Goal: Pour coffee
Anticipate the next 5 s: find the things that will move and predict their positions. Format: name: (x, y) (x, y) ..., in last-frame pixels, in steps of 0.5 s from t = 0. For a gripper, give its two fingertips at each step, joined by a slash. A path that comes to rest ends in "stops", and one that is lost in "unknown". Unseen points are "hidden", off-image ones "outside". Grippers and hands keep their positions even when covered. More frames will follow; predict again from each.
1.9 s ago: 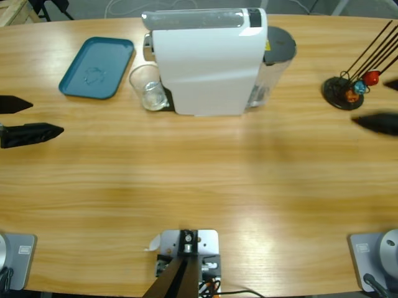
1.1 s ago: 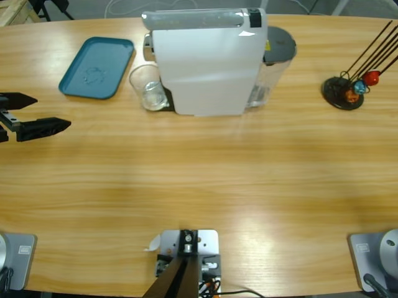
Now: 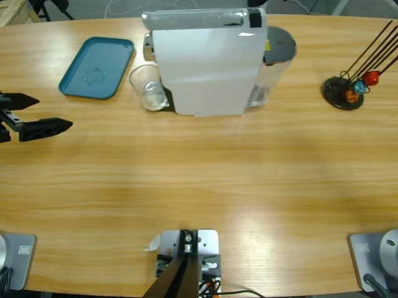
robot's left gripper: (20, 96)/(52, 121) (21, 97)/(53, 121) (22, 97)/(53, 121) (22, 97)/(53, 121) (22, 97)/(54, 122) (22, 97)/(54, 122) (26, 93)/(56, 120) (45, 99)/(69, 132) (44, 96)/(68, 131) (40, 95)/(65, 130) (40, 94)/(65, 129)
robot's right gripper: outside outside (266, 2)/(266, 2) outside outside (277, 11)/outside (353, 106)/(386, 68) (382, 159)/outside (368, 158)/(393, 111) (358, 158)/(383, 113) (358, 157)/(383, 112)

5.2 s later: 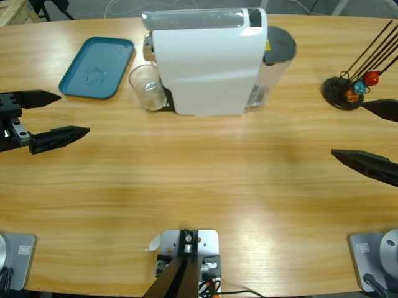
robot's left gripper: (40, 94)/(65, 129) (40, 94)/(65, 129) (40, 93)/(65, 127) (40, 93)/(65, 127) (40, 93)/(65, 127) (41, 93)/(66, 128) (42, 94)/(68, 128) (41, 93)/(67, 127) (42, 77)/(70, 110) (107, 62)/(135, 85) (127, 71)/(153, 92)
robot's right gripper: (358, 156)/(383, 111) (356, 158)/(382, 112) (354, 160)/(380, 115) (353, 160)/(379, 115) (347, 157)/(373, 114) (346, 157)/(372, 114) (345, 157)/(371, 114) (341, 155)/(367, 113) (343, 147)/(374, 109) (339, 148)/(370, 110) (343, 142)/(374, 106)

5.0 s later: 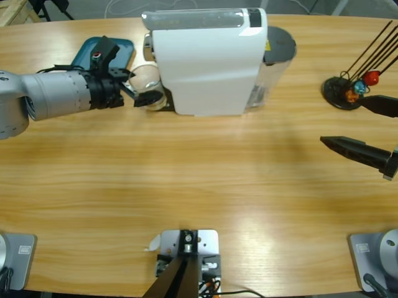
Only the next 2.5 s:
clear glass cup: (148, 88) (128, 83) (108, 78) (94, 73) (89, 69) (84, 65)
robot's left gripper: (127, 71)/(153, 92) (138, 71)/(147, 77) (127, 72)/(135, 77) (65, 58)/(75, 60) (63, 55)/(90, 59) (52, 49)/(80, 53)

